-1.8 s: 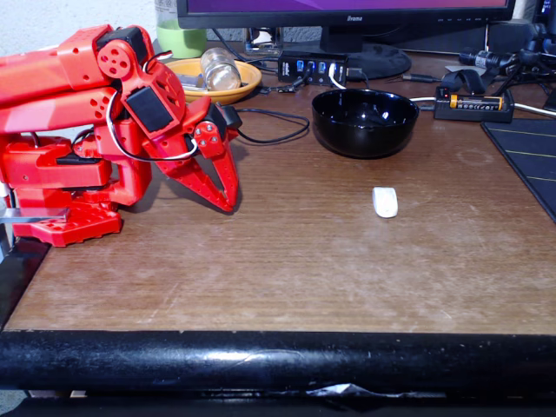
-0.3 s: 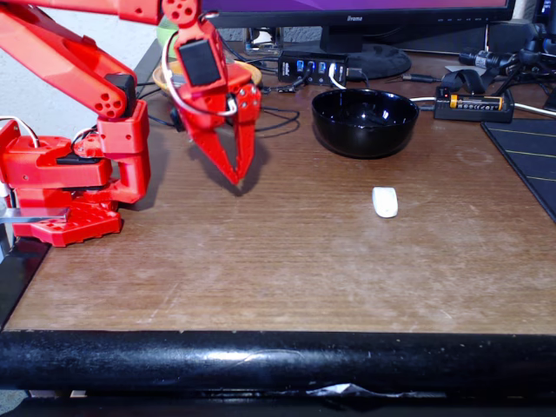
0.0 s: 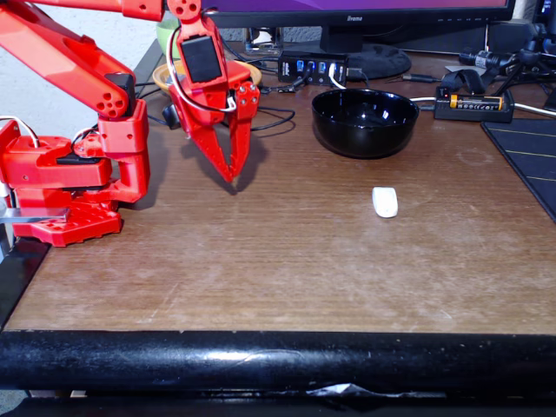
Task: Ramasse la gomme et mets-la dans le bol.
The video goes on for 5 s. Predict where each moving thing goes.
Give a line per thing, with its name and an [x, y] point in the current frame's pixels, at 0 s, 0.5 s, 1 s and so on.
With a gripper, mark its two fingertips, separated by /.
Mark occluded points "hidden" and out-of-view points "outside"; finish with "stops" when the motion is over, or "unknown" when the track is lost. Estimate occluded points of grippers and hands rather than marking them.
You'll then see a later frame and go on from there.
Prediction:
red robot gripper: [229, 182]/[235, 176] [249, 173]/[269, 166] [280, 169]/[304, 163] [318, 169]/[352, 162] [352, 173]/[396, 166] [369, 183]/[413, 176] [373, 185]/[415, 178] [369, 193]/[411, 186] [364, 202]/[406, 197] [360, 212]/[401, 207] [359, 211]/[400, 206]

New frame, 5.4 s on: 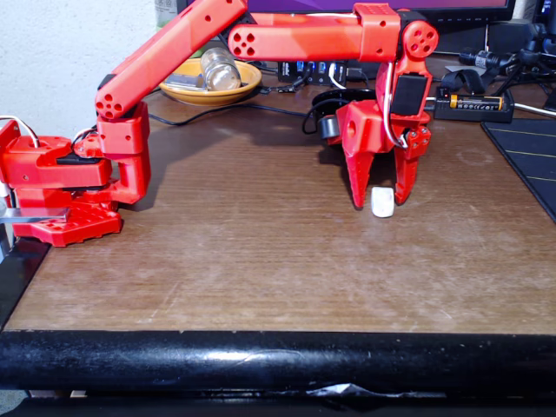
white eraser: [382, 202] [382, 202] [380, 202] [372, 202] [372, 153] [341, 92] [300, 40] [282, 23] [313, 49] [324, 49] [343, 43]
red robot gripper: [359, 208]/[400, 203] [361, 212]/[401, 207] [355, 208]/[393, 202] [356, 206]/[381, 199] [355, 158]/[382, 150] [324, 102]/[350, 89] [286, 53]/[308, 35] [271, 37]/[284, 17] [299, 60]/[315, 43] [311, 59]/[328, 43] [330, 52]/[348, 37]

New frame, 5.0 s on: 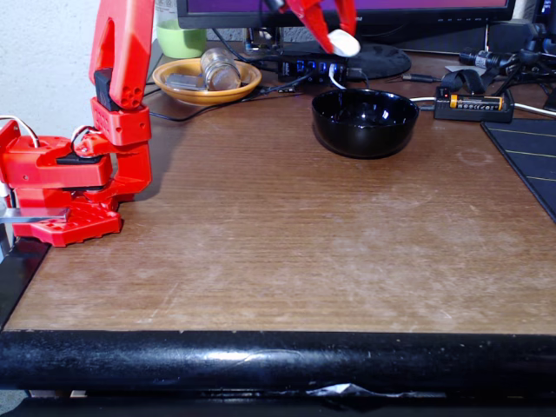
white eraser: [343, 43] [363, 70] [362, 89] [361, 107] [363, 123] [365, 128] stops
red robot gripper: [330, 52]/[348, 37] [350, 78]/[370, 64] [350, 80]/[372, 66] [350, 82]/[375, 67] [349, 84]/[364, 74] [337, 70]/[341, 66] [314, 80]/[318, 75] [286, 92]/[290, 87] [257, 91]/[260, 85] [241, 117]/[244, 111] [234, 160]/[237, 155]

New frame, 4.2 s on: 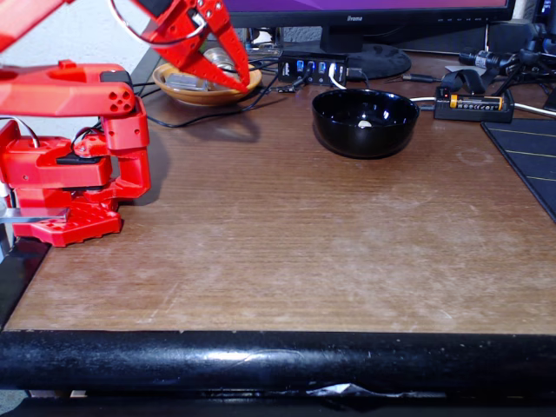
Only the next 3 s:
red robot gripper: [245, 90]/[248, 84] [238, 134]/[241, 128] [231, 178]/[235, 172] [228, 203]/[232, 198] stops

